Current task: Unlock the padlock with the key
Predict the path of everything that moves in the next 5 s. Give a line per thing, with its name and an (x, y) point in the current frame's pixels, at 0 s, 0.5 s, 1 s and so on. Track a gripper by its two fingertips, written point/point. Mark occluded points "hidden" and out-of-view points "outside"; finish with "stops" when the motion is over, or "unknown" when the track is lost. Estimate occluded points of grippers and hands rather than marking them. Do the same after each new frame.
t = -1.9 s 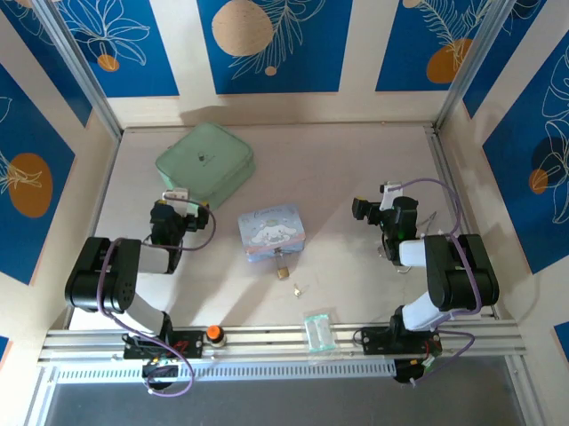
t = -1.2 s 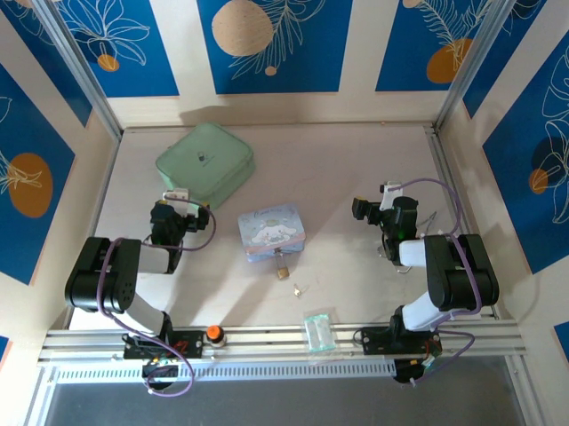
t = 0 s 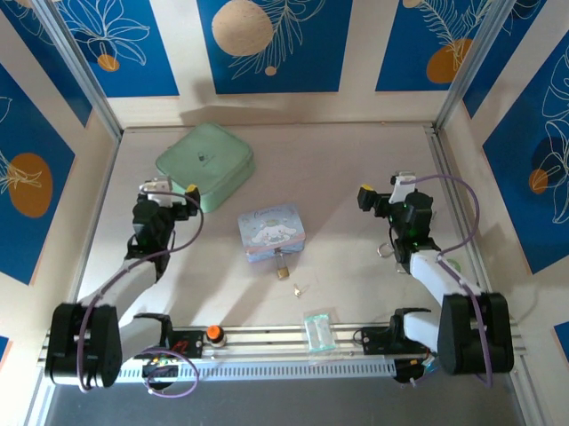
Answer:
small metal key: (297, 290) (297, 290) hidden hidden hidden hidden (294, 272) (294, 272) (294, 272) (292, 258) (291, 240)
robot's left gripper: (158, 189)/(190, 187) (182, 205)/(204, 192) (231, 234)/(257, 230) (247, 258)/(275, 257) (246, 263)/(273, 260) (246, 261)/(271, 258) (261, 260)/(279, 257) (278, 261)/(292, 261) (289, 263)/(291, 263) (289, 258)/(290, 258) (285, 236)/(285, 236)
robot's right gripper: (367, 187)/(397, 186) (357, 197)/(382, 202) (316, 252)/(336, 252) (300, 293)/(316, 289) (294, 293)/(304, 290) (300, 290)/(301, 290) (302, 280)/(303, 280) (298, 275)/(299, 275) (296, 274)/(297, 274) (292, 268)/(310, 263) (294, 238)/(301, 239)

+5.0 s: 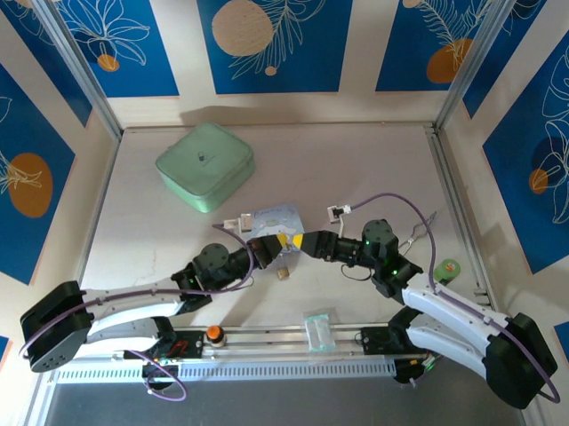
small metal key: (291, 240) (289, 239) (288, 239) (289, 241) (298, 248) (303, 252) (306, 255) (309, 258) (309, 258) (308, 259) (306, 263)
robot's left gripper: (285, 237)/(285, 237) (284, 231)/(284, 231) (284, 230)/(284, 230) (284, 231)/(284, 231) (261, 237)/(279, 233) (273, 250)/(291, 249) (261, 257)/(280, 256) (262, 258)/(282, 256) (263, 256)/(283, 253) (272, 263)/(286, 262) (278, 260)/(285, 259)
robot's right gripper: (294, 238)/(301, 239) (290, 239)/(292, 238) (289, 239)/(290, 239) (290, 243)/(290, 243) (299, 248)/(299, 248) (311, 257)/(311, 257) (312, 259)/(312, 259) (312, 260)/(312, 260) (313, 259)/(313, 259) (313, 263)/(313, 263) (312, 267)/(312, 267)

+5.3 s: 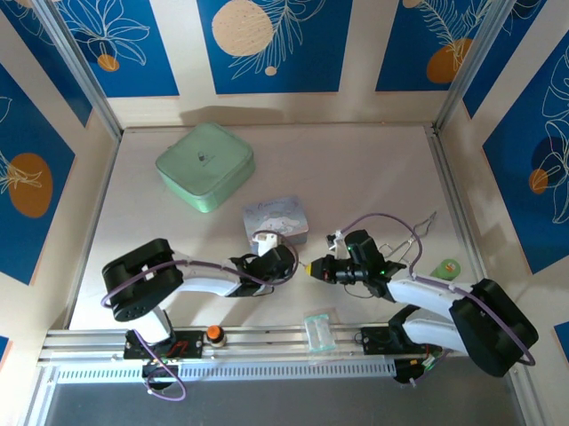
small metal key: (304, 265) (303, 262) (303, 261) (300, 266) (296, 266) (293, 265) (290, 263) (291, 261) stops
robot's left gripper: (280, 260)/(286, 259) (279, 259)/(291, 257) (283, 258)/(287, 257) (280, 258)/(282, 257) (281, 256)/(282, 256) (281, 255)/(282, 254) (280, 253)/(281, 253) (280, 250)/(280, 249) (286, 252)/(286, 251) stops
robot's right gripper: (309, 269)/(309, 269) (308, 266)/(308, 266) (308, 265)/(308, 265) (304, 271)/(304, 271) (297, 273)/(297, 273) (297, 269)/(297, 269) (294, 268)/(294, 268) (290, 265)/(290, 265) (296, 262)/(296, 262) stops

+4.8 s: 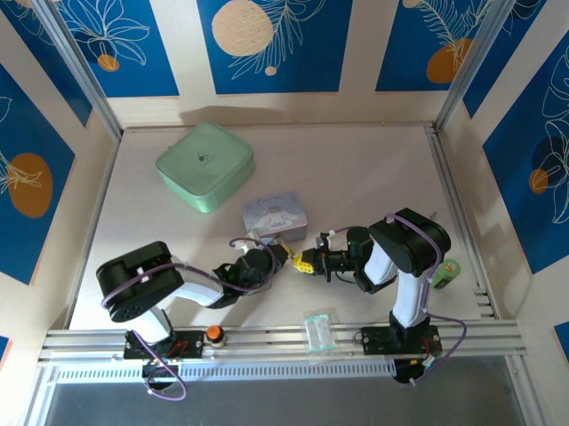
small metal key: (293, 258) (293, 260) (292, 265) (290, 267) stops
robot's right gripper: (295, 259)/(295, 259) (296, 254)/(297, 258) (301, 250)/(304, 260) (296, 239)/(321, 244) (293, 263)/(310, 251) (288, 272)/(297, 261) (288, 269)/(293, 263) (288, 269)/(289, 267) (288, 269)/(290, 268) (290, 268)/(293, 266) (295, 262)/(302, 258)

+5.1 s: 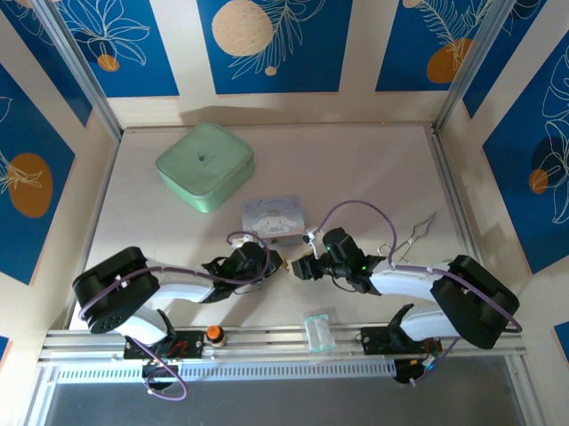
robot's left gripper: (280, 259)/(280, 258) (273, 263)/(273, 263) (269, 265)/(276, 263) (263, 265)/(271, 265) (263, 267)/(270, 267) (263, 266)/(270, 267) (262, 266)/(270, 267) (267, 269)/(276, 271) (268, 270)/(277, 272) (270, 271)/(279, 274) (271, 270)/(283, 274)
robot's right gripper: (294, 263)/(304, 256) (294, 246)/(312, 239) (300, 237)/(319, 232) (300, 230)/(318, 226) (300, 232)/(318, 229) (301, 245)/(325, 243) (307, 242)/(331, 242) (310, 246)/(333, 247) stops

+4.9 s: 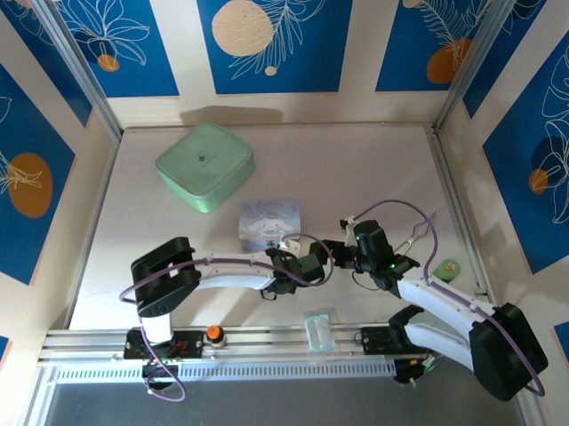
light blue cartoon tin box: (269, 225) (269, 225) (269, 225) (269, 225) (269, 225) (274, 227) (280, 230) (283, 230) (285, 228) (282, 223) (281, 221)
robot's left gripper: (272, 271)/(282, 274) (249, 250)/(281, 253) (226, 241)/(257, 240) (220, 250)/(251, 250) (220, 251)/(251, 250) (223, 239)/(254, 242) (242, 224)/(268, 244) (269, 232)/(281, 254) (273, 240)/(278, 252) (275, 237)/(281, 249) (277, 237)/(282, 249)
robot's right gripper: (312, 249)/(335, 251) (310, 251)/(334, 252) (272, 264)/(299, 259) (269, 268)/(288, 263) (274, 268)/(288, 265) (280, 267)/(288, 265) (295, 271)/(303, 269) (302, 270)/(309, 269) (300, 268)/(308, 269) (296, 259)/(302, 261) (295, 253)/(301, 256)

